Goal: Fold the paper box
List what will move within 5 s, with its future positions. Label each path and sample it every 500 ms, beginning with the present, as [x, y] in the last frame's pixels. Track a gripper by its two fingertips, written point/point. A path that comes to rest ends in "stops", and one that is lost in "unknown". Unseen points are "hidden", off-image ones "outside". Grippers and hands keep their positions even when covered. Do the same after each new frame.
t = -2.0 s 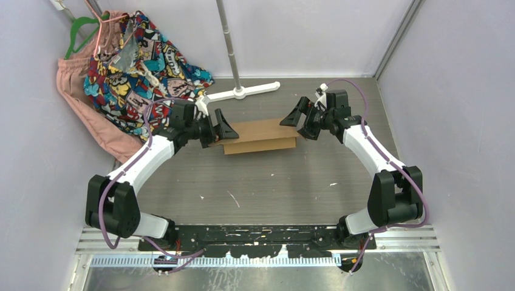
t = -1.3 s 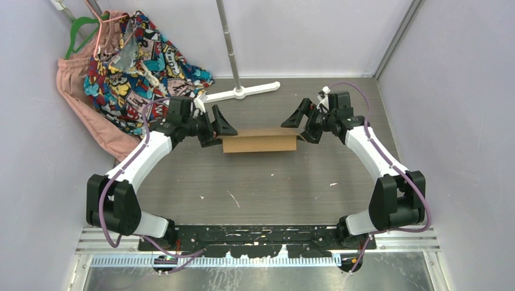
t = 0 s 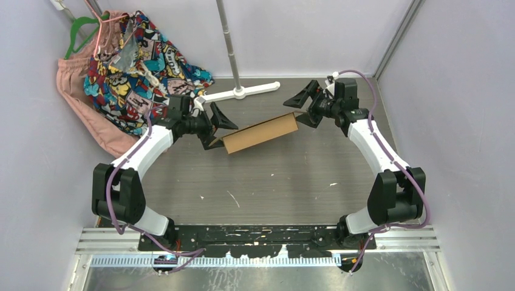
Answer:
brown cardboard box: [259, 133] [261, 128] [260, 127] [258, 130] [258, 132] [258, 130] [258, 131] [257, 127] [256, 124] stops
robot's left gripper: [227, 143]/[238, 127] [226, 118]/[230, 100] [227, 111]/[228, 93] [224, 117]/[224, 99] [222, 126]/[224, 108] [226, 144]/[228, 124] [232, 156]/[235, 134] [228, 150]/[229, 127] [223, 136]/[219, 114] [219, 113]/[209, 92] [218, 109]/[206, 90]
robot's right gripper: [283, 104]/[293, 118] [286, 119]/[295, 133] [284, 125]/[292, 140] [282, 125]/[290, 142] [283, 122]/[291, 138] [284, 96]/[291, 112] [280, 93]/[286, 108] [280, 92]/[286, 107] [284, 98]/[290, 113] [282, 115]/[288, 131] [279, 117]/[284, 134]

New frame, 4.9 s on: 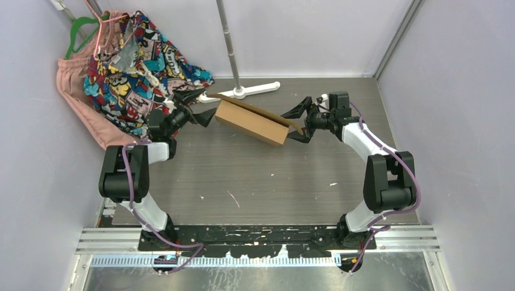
brown cardboard box: [253, 121] [253, 120] [253, 120] [254, 118] [255, 116] [256, 116] [257, 118] [259, 120] [263, 120] [267, 118] [267, 117]
robot's left gripper: [218, 109]/[206, 89] [218, 111]/[206, 93] [219, 114]/[207, 96] [219, 111]/[208, 94] [220, 111]/[208, 94] [221, 113]/[210, 96] [222, 116]/[211, 99] [226, 133]/[217, 114] [221, 134]/[213, 115] stops
robot's right gripper: [279, 118]/[285, 135] [280, 110]/[285, 128] [282, 103]/[286, 120] [283, 96]/[286, 113] [284, 93]/[288, 110] [285, 93]/[289, 110] [286, 95]/[291, 112] [287, 99]/[293, 116] [294, 98]/[299, 116] [297, 95]/[302, 113] [305, 88]/[309, 106]

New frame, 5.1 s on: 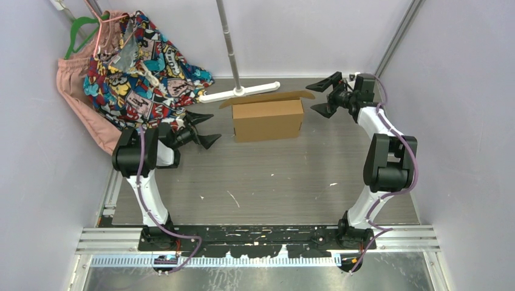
robot's left gripper: [220, 134]/[213, 115] [215, 128]/[215, 110] [203, 126]/[215, 115] [182, 121]/[200, 116] [183, 105]/[206, 102] [199, 99]/[222, 101] [200, 89]/[221, 92] [206, 84]/[227, 88] [209, 88]/[230, 92] stops
robot's right gripper: [308, 88]/[312, 106] [332, 89]/[336, 108] [334, 98]/[346, 114] [322, 94]/[341, 103] [305, 84]/[332, 86] [313, 88]/[334, 87] [312, 87]/[325, 86] [308, 95]/[320, 92] [306, 93]/[316, 90] [306, 90]/[313, 87] [305, 90]/[310, 88]

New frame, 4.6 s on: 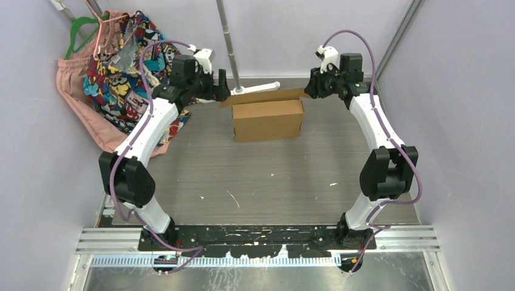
robot's left gripper: [209, 89]/[230, 92] [210, 91]/[230, 95] [219, 93]/[229, 96] [223, 97]/[229, 100] stops
robot's right gripper: [306, 90]/[312, 88] [305, 90]/[310, 88] [304, 91]/[310, 89] [304, 91]/[309, 89] [303, 91]/[307, 89] [303, 91]/[306, 90] [303, 91]/[305, 90] [302, 91]/[303, 90] [299, 92]/[300, 91] stops

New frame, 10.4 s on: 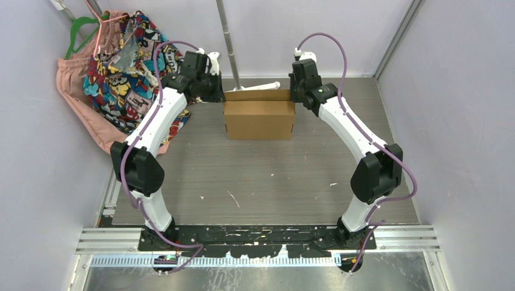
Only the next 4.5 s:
brown cardboard box: [259, 115] [259, 115] [259, 115] [258, 116] [258, 116] [258, 118] [257, 119] [257, 122] [258, 124] [260, 127]
robot's right gripper: [293, 94]/[294, 94] [292, 94]/[293, 94] [292, 95]/[293, 95] [292, 96]/[293, 96] [292, 97]/[293, 97] [292, 100]/[292, 100] [291, 103]/[292, 103] [285, 117]/[292, 116] [281, 132]/[293, 130] [280, 130]/[290, 129]

